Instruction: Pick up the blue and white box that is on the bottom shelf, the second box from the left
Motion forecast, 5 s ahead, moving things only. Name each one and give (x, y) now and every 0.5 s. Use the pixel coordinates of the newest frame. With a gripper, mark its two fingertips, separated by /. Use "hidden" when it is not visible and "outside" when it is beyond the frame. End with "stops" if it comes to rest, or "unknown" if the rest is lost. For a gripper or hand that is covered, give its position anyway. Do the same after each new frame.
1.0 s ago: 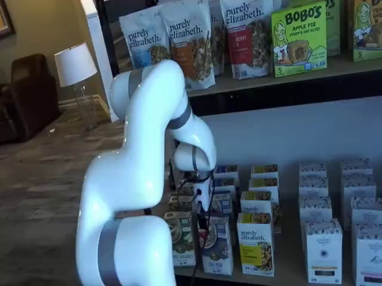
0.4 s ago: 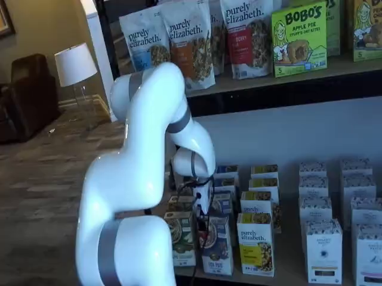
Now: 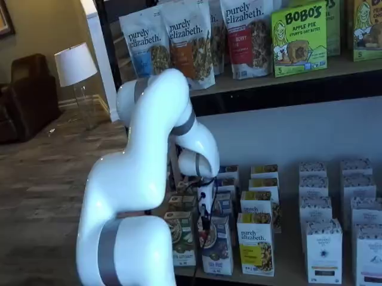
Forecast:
gripper: (207, 227)/(211, 210) (210, 229)/(214, 212) (211, 234)/(215, 218) (211, 238)/(215, 221) (211, 238)/(214, 224) (210, 239)/(213, 224) (211, 239)/(214, 224) (211, 238)/(214, 227) stops

